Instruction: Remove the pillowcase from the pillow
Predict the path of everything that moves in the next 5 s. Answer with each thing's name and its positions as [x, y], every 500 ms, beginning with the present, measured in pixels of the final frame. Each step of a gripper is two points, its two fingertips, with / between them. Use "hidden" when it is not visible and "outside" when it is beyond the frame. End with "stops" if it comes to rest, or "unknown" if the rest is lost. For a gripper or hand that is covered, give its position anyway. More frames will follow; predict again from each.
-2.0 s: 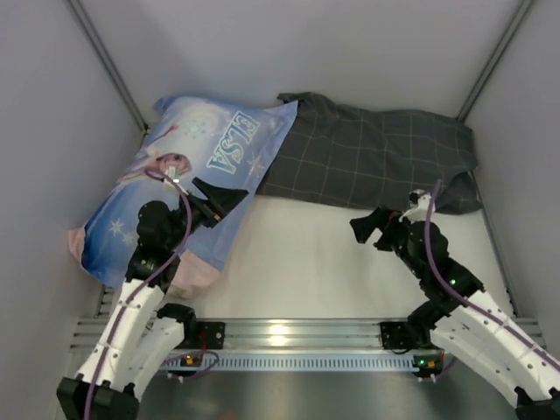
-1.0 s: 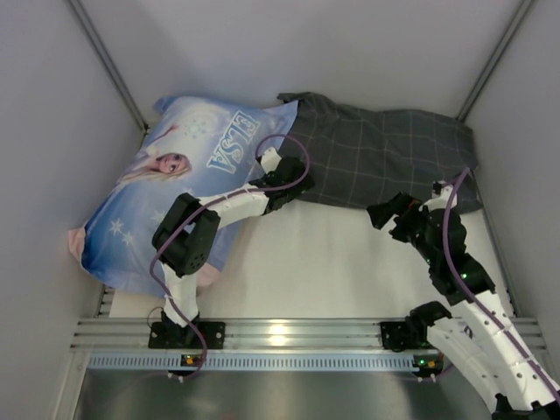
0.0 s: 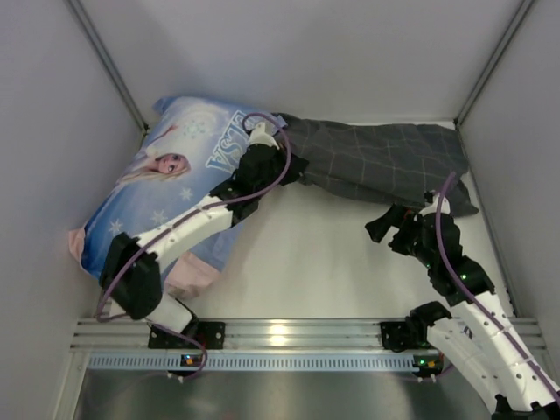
dark grey plaid pillowcase: [374, 162] [342, 197] [343, 206] [349, 211] [354, 194] [369, 200] [389, 239] [388, 241] [387, 241] [393, 240] [334, 201]
robot's left gripper: [305, 161]/[305, 161] [248, 164]/[249, 164] [254, 169]/[254, 169] [259, 171]/[259, 171] [270, 175]/[270, 175] [288, 169]/[288, 169] [332, 168]/[334, 168] [275, 152]/[308, 151] [298, 255]/[325, 262] [346, 290]/[362, 296] [283, 195]/[283, 195]
robot's right gripper: [368, 224]/[394, 234] [366, 232]/[392, 240] [362, 221]/[387, 215] [335, 261]/[361, 251] [348, 243]/[370, 240] [369, 242]/[369, 242] [331, 269]/[331, 269] [319, 239]/[349, 230] [369, 212]/[401, 213] [382, 213]/[415, 214] [352, 232]/[386, 226]

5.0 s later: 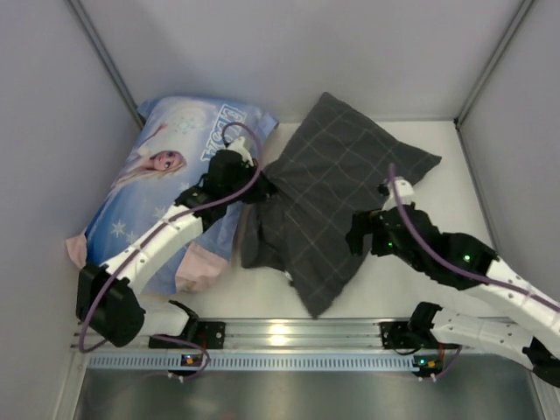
dark grey plaid pillowcase: [328, 198] [321, 214] [320, 215] [322, 217] [372, 217] [380, 218] stops
robot's left gripper: [276, 190]/[276, 190] [252, 215]/[277, 210] [255, 238]/[265, 236] [286, 259]/[295, 257] [297, 228]/[316, 226] [255, 228]/[279, 224] [224, 235]/[248, 227] [223, 238]/[248, 229] [228, 244]/[253, 235] stops
robot's right gripper: [348, 235]/[381, 229] [307, 265]/[333, 248] [324, 223]/[354, 220] [327, 228]/[354, 230] [339, 245]/[367, 245] [310, 250]/[338, 240] [287, 272]/[310, 258] [280, 285]/[301, 271] [276, 282]/[297, 269] [278, 271]/[292, 265] [293, 263]/[294, 263]

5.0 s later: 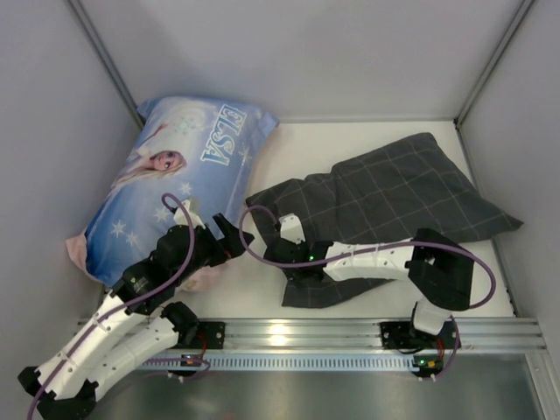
dark grey plaid pillowcase: [382, 219] [385, 216] [392, 218] [392, 220] [391, 217] [384, 207] [386, 213] [399, 241] stops
white pillow with yellow trim: hidden hidden hidden hidden [392, 214] [385, 205] [387, 211] [400, 236] stops
robot's left gripper: [227, 246]/[251, 236] [242, 253]/[268, 245] [275, 247]/[301, 242] [293, 241]/[320, 239] [315, 200]/[315, 200] [315, 182]/[315, 182] [325, 207]/[325, 207] [335, 230]/[335, 230] [333, 232]/[333, 232] [328, 235]/[328, 235] [301, 223]/[318, 223]
robot's right gripper: [294, 263]/[295, 263] [317, 248]/[317, 248] [340, 258]/[341, 257] [349, 263]/[349, 263] [351, 263]/[351, 263] [354, 268]/[355, 268] [329, 241]/[360, 237] [337, 255]/[366, 250] [326, 258]/[353, 249] [325, 248]/[347, 240] [331, 245]/[331, 245]

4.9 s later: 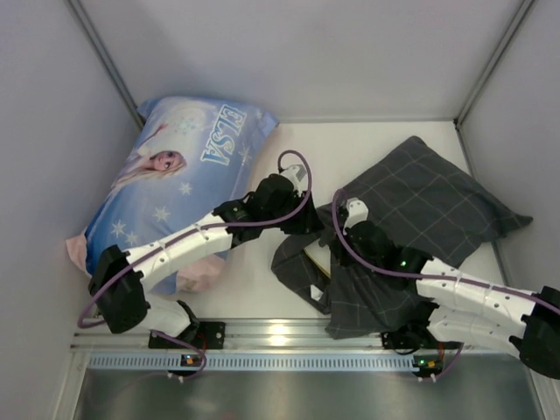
dark grey plaid pillowcase: [399, 241] [398, 237] [397, 234] [396, 233] [396, 233] [397, 233] [391, 235] [373, 240] [375, 239] [366, 239] [380, 233]
white pillow with yellow trim: [400, 236] [399, 235] [398, 232] [397, 231] [397, 231] [397, 231] [391, 232] [374, 236] [365, 238] [355, 235] [371, 228]
robot's left gripper: [310, 226]/[323, 227] [294, 246]/[295, 246] [305, 263]/[308, 263] [293, 247]/[316, 242] [306, 243]/[322, 238] [306, 245]/[327, 238] [310, 239]/[310, 239] [303, 250]/[304, 250] [300, 254]/[300, 254] [285, 234]/[286, 235] [299, 226]/[300, 226]
robot's right gripper: [331, 246]/[331, 246] [328, 237]/[328, 237] [324, 229]/[324, 229] [334, 233]/[334, 233] [332, 236]/[332, 236] [331, 237]/[331, 237] [330, 241]/[331, 241] [287, 222]/[287, 221] [327, 185]/[327, 185] [340, 219]/[359, 219] [324, 265]/[341, 256]

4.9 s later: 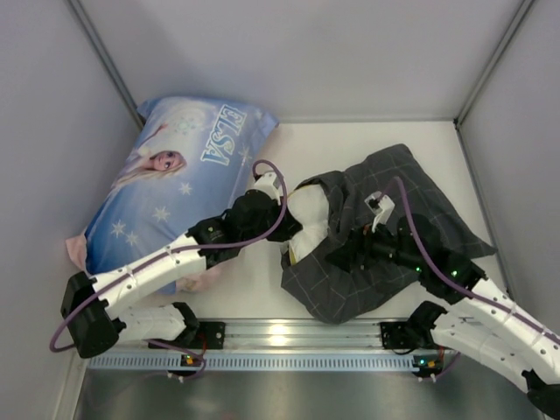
dark grey plaid pillowcase: [380, 234] [384, 224] [385, 222] [384, 220] [385, 220] [374, 208] [365, 206] [366, 212] [375, 221] [385, 232] [387, 233]
white pillow with yellow trim: [370, 229] [376, 217] [377, 215] [377, 214] [377, 214] [366, 202] [357, 198] [357, 205] [365, 214] [374, 226] [374, 228]
robot's left gripper: [299, 226]/[299, 226] [308, 210]/[309, 210] [310, 207]/[310, 207] [311, 207]/[311, 207] [309, 205]/[309, 205] [295, 177]/[295, 177] [289, 184]/[290, 184] [295, 194]/[296, 194] [302, 184]/[302, 184] [305, 183]/[305, 183] [311, 187]/[311, 187]
robot's right gripper: [325, 256]/[342, 247] [326, 278]/[335, 274] [329, 282]/[329, 282] [320, 274]/[339, 268] [324, 270]/[324, 270] [326, 304]/[326, 304] [315, 261]/[344, 253] [310, 238]/[325, 235] [310, 275]/[310, 275] [320, 308]/[320, 308] [288, 310]/[288, 310]

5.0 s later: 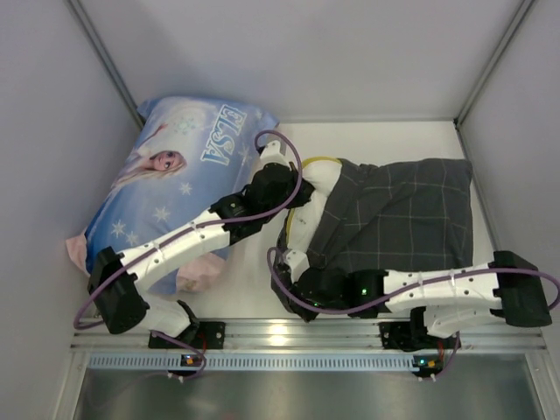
dark grey plaid pillowcase: [387, 232] [384, 245] [339, 196] [321, 188] [331, 183] [334, 181] [336, 177] [337, 175] [331, 186] [327, 193] [326, 196]
white pillow with yellow trim: [374, 228] [369, 242] [321, 200] [311, 195] [320, 191] [323, 190] [324, 185] [325, 184] [321, 197] [317, 206] [314, 215]
robot's left gripper: [311, 186]/[311, 186] [293, 200]/[293, 200] [257, 183]/[258, 182] [263, 198]/[264, 198] [274, 200]/[275, 200] [277, 199]/[278, 199] [280, 194]/[280, 194] [284, 186]/[284, 186] [275, 199]/[275, 199] [272, 229]/[272, 229] [264, 234]/[264, 234]
robot's right gripper: [289, 309]/[290, 309] [315, 337]/[315, 337] [327, 291]/[327, 291] [329, 260]/[352, 254] [321, 277]/[346, 274] [311, 271]/[331, 261] [309, 286]/[326, 271] [320, 301]/[338, 290] [317, 278]/[333, 261] [320, 263]/[346, 252] [341, 262]/[351, 260]

